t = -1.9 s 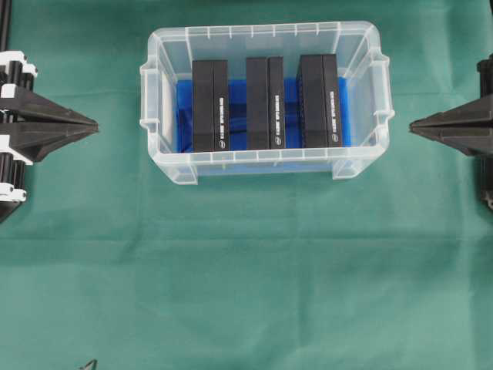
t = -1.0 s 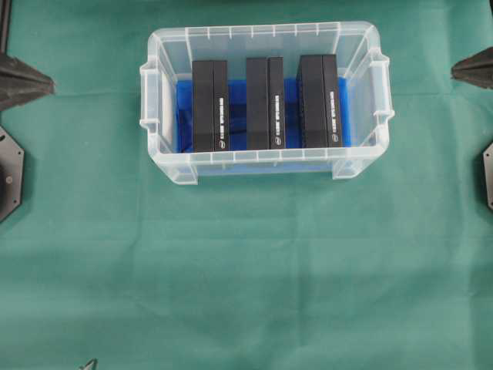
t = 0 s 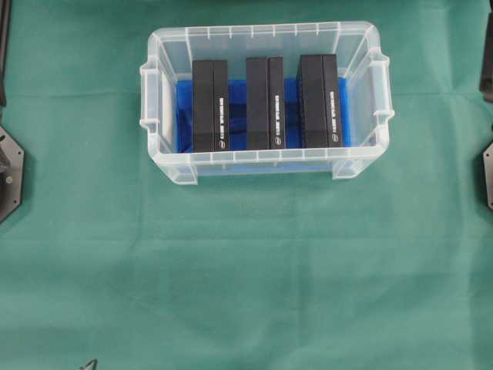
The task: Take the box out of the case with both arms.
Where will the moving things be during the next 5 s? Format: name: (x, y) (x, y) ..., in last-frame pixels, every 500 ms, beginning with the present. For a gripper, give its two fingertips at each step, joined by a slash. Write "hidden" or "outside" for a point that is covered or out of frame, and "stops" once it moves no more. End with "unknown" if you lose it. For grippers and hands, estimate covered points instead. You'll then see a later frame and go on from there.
robot's left gripper: (2, 161)/(3, 167) (1, 154)/(7, 155) (4, 133)/(10, 133) (1, 92)/(6, 92) outside/(14, 95) outside/(34, 100) outside/(39, 97) (22, 85)/(76, 84) (59, 79)/(116, 76) (106, 71)/(165, 70) (145, 67)/(204, 69)
robot's right gripper: outside outside outside outside outside (471, 66)/outside (470, 65)/outside (457, 63)/outside (396, 61)/(457, 61) (338, 59)/(398, 56) (309, 61)/(368, 58)

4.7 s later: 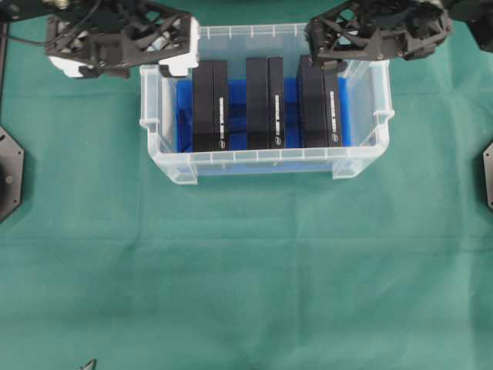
robot's left gripper: (121, 71)/(180, 71) (160, 69)/(219, 72) (170, 71)/(228, 76) (175, 70)/(233, 75) (174, 70)/(232, 75) (175, 71)/(232, 76) (174, 71)/(232, 76) (172, 74)/(229, 79) (173, 84)/(228, 90) (177, 94)/(229, 101) (185, 100)/(235, 105)
robot's right gripper: (324, 58)/(384, 55) (301, 63)/(360, 59) (298, 65)/(357, 60) (298, 65)/(356, 60) (297, 66)/(356, 61) (297, 66)/(356, 61) (297, 65)/(356, 61) (297, 66)/(356, 61) (297, 76)/(353, 71) (296, 86)/(350, 81) (296, 96)/(348, 91)

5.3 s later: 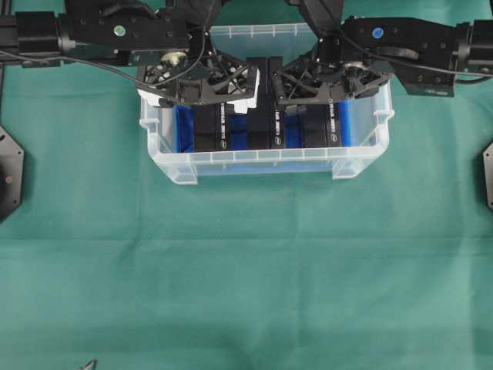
black cardboard box: (212, 110) (213, 110) (209, 112) (207, 110) (206, 105) (205, 96) (205, 86) (201, 74) (194, 76) stops
black cardboard box: (319, 106) (319, 106) (322, 106) (319, 105) (320, 99) (326, 85) (332, 72) (330, 53) (333, 57) stops
robot's left gripper: (184, 102)/(234, 107) (184, 103)/(233, 108) (181, 106)/(220, 110) (181, 106)/(220, 110) (178, 99)/(218, 104) (182, 81)/(226, 86) (178, 54)/(227, 58) (170, 32)/(223, 34) (163, 34)/(216, 37) stops
robot's right gripper: (293, 100)/(344, 94) (292, 100)/(343, 95) (300, 100)/(338, 96) (300, 99)/(338, 95) (302, 88)/(341, 85) (307, 63)/(349, 61) (309, 33)/(356, 32) (310, 21)/(359, 20) (313, 24)/(362, 22) stops

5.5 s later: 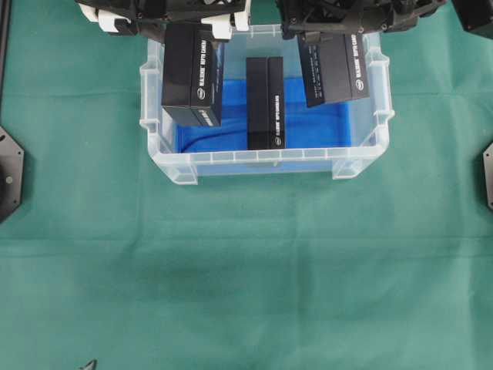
black cardboard box: (193, 74) (193, 74) (198, 112) (190, 168) (182, 224) (179, 248) (179, 248) (179, 248) (178, 248) (189, 245) (188, 250)
black cardboard box: (333, 58) (334, 61) (338, 88) (349, 153) (361, 218) (361, 250) (364, 249) (363, 249) (359, 251) (343, 261) (337, 255)
robot's left gripper: (163, 33)/(216, 36) (162, 33)/(215, 37) (168, 77)/(223, 82) (165, 158)/(221, 161) (149, 222)/(206, 227) (142, 241)/(200, 247) (141, 241)/(199, 247) (141, 241)/(200, 247) (142, 241)/(199, 247) (156, 243)/(207, 246) (158, 251)/(203, 252)
robot's right gripper: (312, 24)/(362, 23) (314, 30)/(363, 28) (314, 61)/(365, 57) (320, 138)/(372, 130) (339, 209)/(393, 205) (341, 233)/(397, 230) (343, 232)/(398, 229) (342, 232)/(398, 229) (337, 235)/(392, 232) (325, 249)/(373, 246) (320, 245)/(363, 243)

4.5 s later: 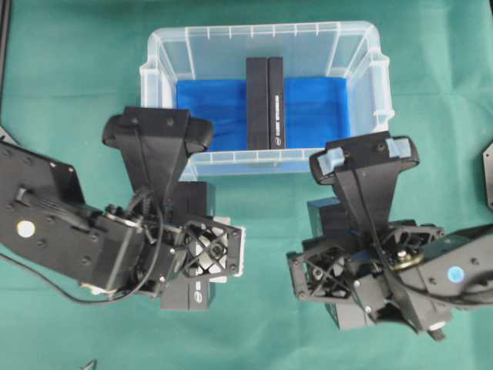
black cardboard box: (189, 245) (188, 250) (191, 257) (194, 263) (193, 268) (190, 272) stops
black cardboard box: (344, 261) (337, 255) (335, 260) (333, 261) (330, 256) stops
robot's left gripper: (156, 243)/(207, 247) (158, 251)/(203, 252) (172, 262)/(213, 263) (169, 263)/(210, 264) (161, 274)/(207, 274) (158, 278)/(212, 279) (160, 280)/(216, 280) (154, 278)/(215, 279) (135, 270)/(201, 271) (120, 267)/(188, 268) (110, 271)/(178, 273)
robot's right gripper: (325, 249)/(373, 246) (320, 245)/(364, 243) (319, 252)/(359, 251) (320, 250)/(360, 250) (313, 248)/(362, 247) (310, 248)/(365, 247) (314, 244)/(370, 243) (314, 243)/(373, 241) (319, 239)/(384, 234) (322, 238)/(388, 232) (329, 241)/(395, 234)

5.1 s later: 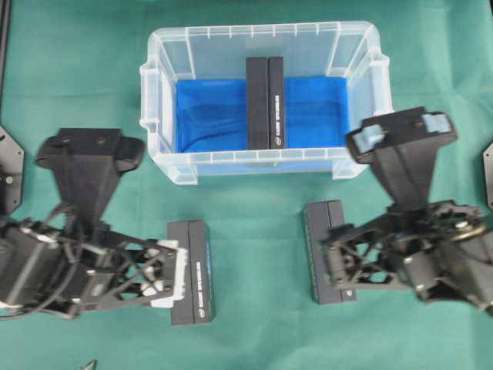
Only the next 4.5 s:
robot's left gripper: (99, 270)/(167, 273) (37, 252)/(105, 257) (2, 246)/(70, 247) (2, 245)/(69, 246) outside/(62, 201) outside/(63, 146) outside/(64, 128) stops
robot's right gripper: (339, 241)/(406, 233) (421, 227)/(488, 222) (453, 207)/outside (449, 208)/outside (455, 148)/outside (458, 88)/outside (455, 75)/outside stops

